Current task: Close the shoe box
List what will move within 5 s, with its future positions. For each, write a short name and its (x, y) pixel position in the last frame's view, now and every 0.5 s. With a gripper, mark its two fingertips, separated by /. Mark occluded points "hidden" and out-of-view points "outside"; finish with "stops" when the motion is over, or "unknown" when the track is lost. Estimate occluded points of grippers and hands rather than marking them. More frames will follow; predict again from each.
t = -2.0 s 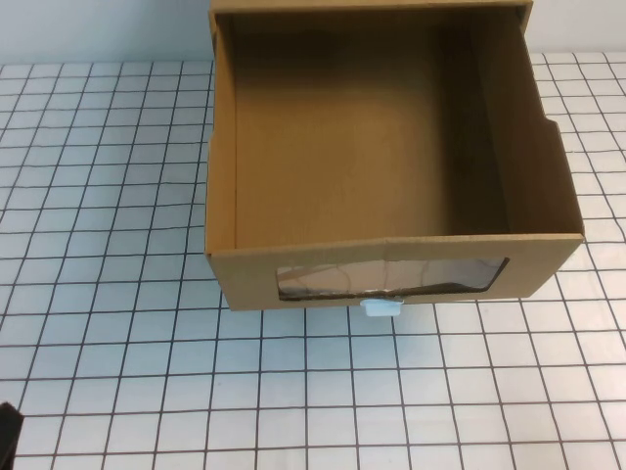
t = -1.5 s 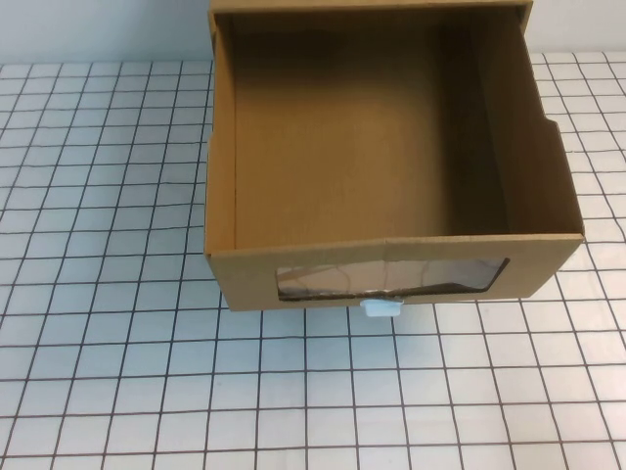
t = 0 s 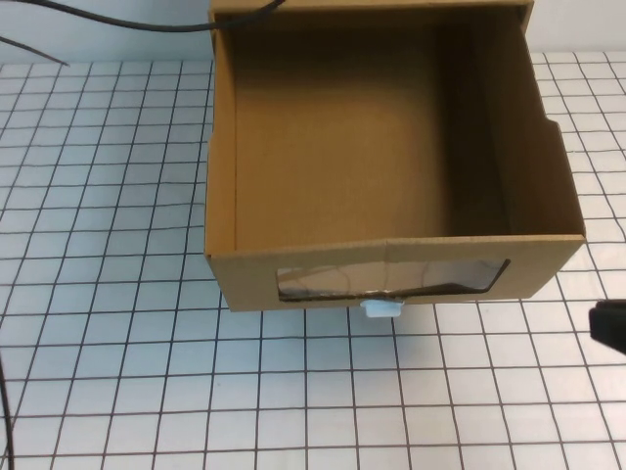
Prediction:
brown cardboard shoe box drawer with window: (383, 160) (383, 160) (383, 160) (379, 143) (369, 120) (369, 114) (369, 110) (368, 103) (369, 103) (369, 97) (367, 88)
robot's right gripper: (608, 328)/(608, 328) (543, 317)/(544, 317) (426, 306)/(426, 306) (390, 235)/(390, 234) (367, 171)/(367, 171) (348, 142)/(348, 142) (299, 175)/(299, 175) (268, 252)/(268, 252) (301, 249)/(301, 249) (262, 218)/(262, 217) (288, 164)/(288, 164)

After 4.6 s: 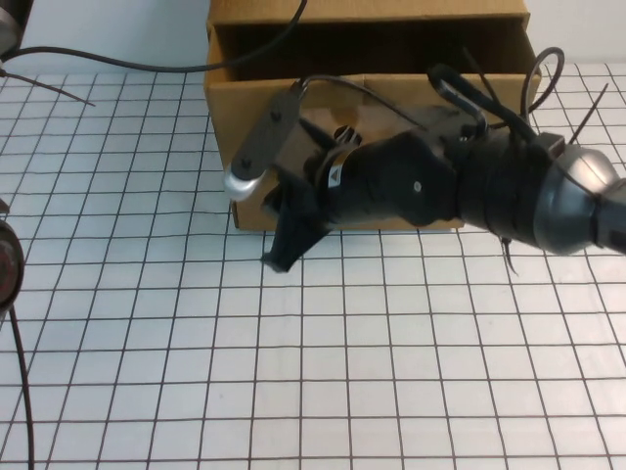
brown cardboard shoe box drawer with window: (369, 96) (367, 86) (365, 76) (365, 72) (364, 67) stops
robot's left gripper: outside outside outside outside outside outside (28, 22)/(28, 22) (14, 285)/(14, 285) (45, 356)/(45, 356) stops
robot's right gripper: (269, 206)/(269, 205) (289, 159)/(289, 159) (292, 140)/(292, 140) (292, 138)/(292, 138) (274, 141)/(274, 141) (365, 181)/(365, 180) (585, 230)/(585, 230) (611, 246)/(612, 246) outside outside outside

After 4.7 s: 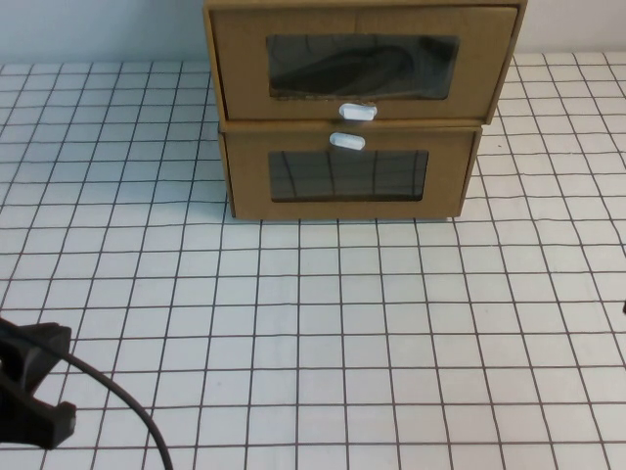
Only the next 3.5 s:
robot's left gripper: (45, 356)/(45, 356) (45, 356)/(45, 356) (43, 357)/(43, 357) (43, 357)/(43, 357) (43, 357)/(43, 357) (39, 360)/(39, 360) outside outside

